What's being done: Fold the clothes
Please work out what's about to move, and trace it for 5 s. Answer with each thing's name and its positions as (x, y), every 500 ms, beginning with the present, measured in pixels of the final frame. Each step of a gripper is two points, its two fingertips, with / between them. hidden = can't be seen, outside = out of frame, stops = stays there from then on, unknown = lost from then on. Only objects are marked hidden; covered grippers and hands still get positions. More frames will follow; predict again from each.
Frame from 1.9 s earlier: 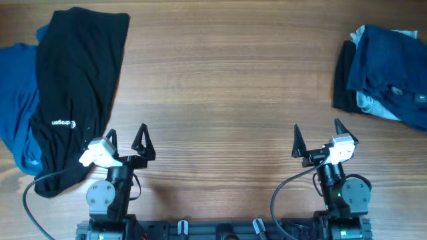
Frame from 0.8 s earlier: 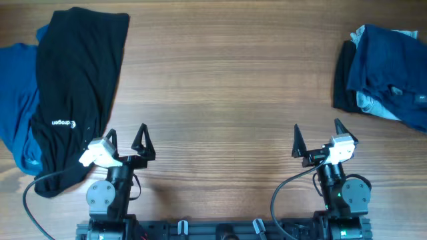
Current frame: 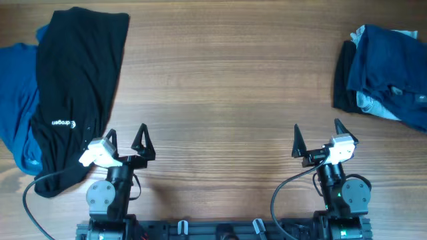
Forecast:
blue polo shirt: (30, 99) (30, 99) (30, 99) (30, 99) (30, 99) (30, 99) (30, 99) (30, 99) (30, 99) (28, 95) (28, 77)
robot's left gripper: (113, 130)/(142, 126) (115, 128)/(145, 125) (102, 106)/(137, 97) (106, 91)/(141, 80) (73, 125)/(98, 104) (39, 140)/(55, 112) (14, 134)/(24, 106) (13, 133)/(24, 105) (16, 135)/(23, 116) (20, 125)/(20, 125) outside
robot's right gripper: (297, 126)/(334, 120) (290, 127)/(327, 115) (282, 94)/(316, 76) (260, 71)/(282, 64) (255, 74)/(274, 69) (244, 79)/(264, 72) (242, 81)/(262, 71) (245, 88)/(266, 77) stops

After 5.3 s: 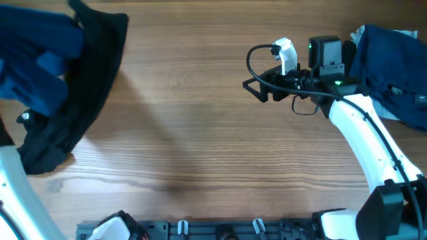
blue polo shirt: (33, 57) (85, 52) (135, 51) (143, 53) (147, 57) (164, 69) (190, 69) (218, 64) (220, 74) (224, 87) (244, 87)
black garment with white logo: (73, 97) (71, 104) (69, 109) stops
robot's left gripper: outside outside outside outside outside outside outside (139, 26)/(139, 26) (98, 42)/(98, 42) (132, 36)/(132, 36) (134, 63)/(161, 57)
robot's right gripper: (245, 85)/(265, 75) (250, 80)/(271, 68) (255, 85)/(274, 74) (244, 74)/(257, 65) (194, 78)/(197, 76) (249, 50)/(249, 50) (287, 65)/(287, 65) (322, 30)/(322, 30) (346, 33)/(346, 33) (335, 35)/(336, 35) (311, 32)/(311, 32)

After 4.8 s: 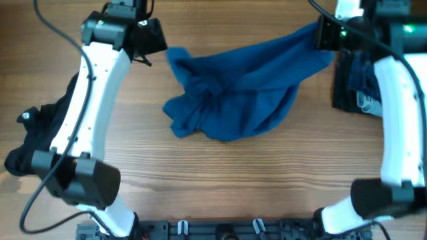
blue polo shirt: (244, 88) (244, 87) (244, 87) (242, 82) (224, 66) (205, 62) (204, 101) (203, 127) (211, 104) (218, 85) (218, 85)
robot's left gripper: (141, 45)/(159, 40) (144, 92)/(167, 87) (159, 106)/(182, 101) (169, 104)/(170, 104) (79, 11)/(79, 10) outside outside (4, 21)/(5, 21) outside outside (105, 49)/(142, 39)
robot's right gripper: (314, 34)/(315, 34) (310, 31)/(310, 31) (309, 32)/(309, 32) (308, 31)/(309, 31) (349, 22)/(349, 22) outside outside outside (342, 5)/(342, 5) (306, 12)/(331, 17) (310, 40)/(339, 50)

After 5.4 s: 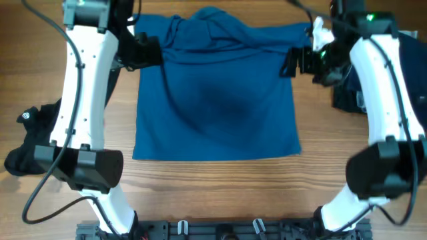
blue polo shirt: (218, 85) (218, 85) (218, 85) (218, 85) (218, 70) (226, 51) (213, 63) (228, 38) (228, 25) (225, 28) (228, 37)
robot's left gripper: (119, 73)/(156, 65) (125, 70)/(162, 64) (129, 121)/(160, 113) (139, 149)/(161, 141) (150, 142)/(151, 142) (76, 13)/(76, 13) outside outside outside (96, 10)/(96, 10) (78, 39)/(78, 39)
robot's right gripper: (281, 76)/(312, 82) (276, 133)/(303, 143) (280, 137)/(296, 143) (281, 134)/(294, 139) (292, 120)/(292, 120) (370, 23)/(371, 23) outside outside outside outside (370, 8)/(371, 8)

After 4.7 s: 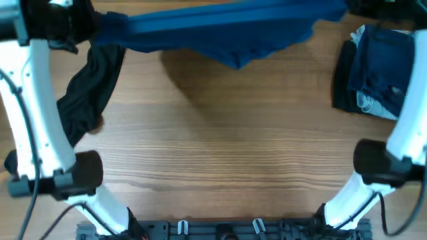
blue polo shirt: (227, 31) (218, 45) (230, 47) (242, 42) (236, 39) (230, 37) (223, 63) (225, 90) (231, 103) (234, 108) (234, 108)
robot's left gripper: (96, 29)/(96, 29) (68, 59)/(68, 59) outside outside outside (93, 41)/(93, 41) (107, 82)/(107, 82) (129, 138)/(129, 137) (123, 141)/(133, 137) (129, 64)/(142, 62) (152, 69)/(166, 68)
robot's right gripper: outside (380, 20)/(380, 20) outside outside outside (377, 18)/(378, 18) (361, 67)/(361, 67) (341, 127)/(342, 127) (342, 130)/(345, 132) (324, 87)/(352, 98) (297, 55)/(317, 59)

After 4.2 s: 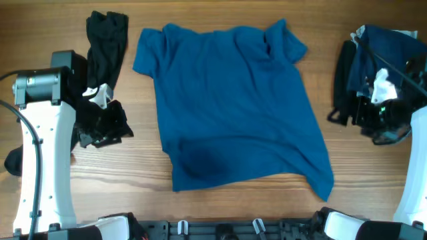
robot's left gripper: (123, 138)/(132, 133) (152, 61)/(166, 60) (152, 79)/(164, 78) (151, 85)/(167, 85) (142, 82)/(159, 81) (141, 82)/(158, 81) (135, 76)/(155, 75) (120, 64)/(138, 61) (138, 67)/(138, 67) (128, 68)/(142, 66) (120, 65)/(138, 62)
robot's right gripper: (329, 116)/(362, 129) (315, 73)/(343, 79) (286, 55)/(301, 58) (292, 55)/(307, 60) (278, 45)/(280, 45) (255, 46)/(256, 46) (276, 1)/(301, 7) (270, 36)/(297, 42) (272, 54)/(295, 61) (211, 132)/(241, 122) (180, 178)/(206, 159)

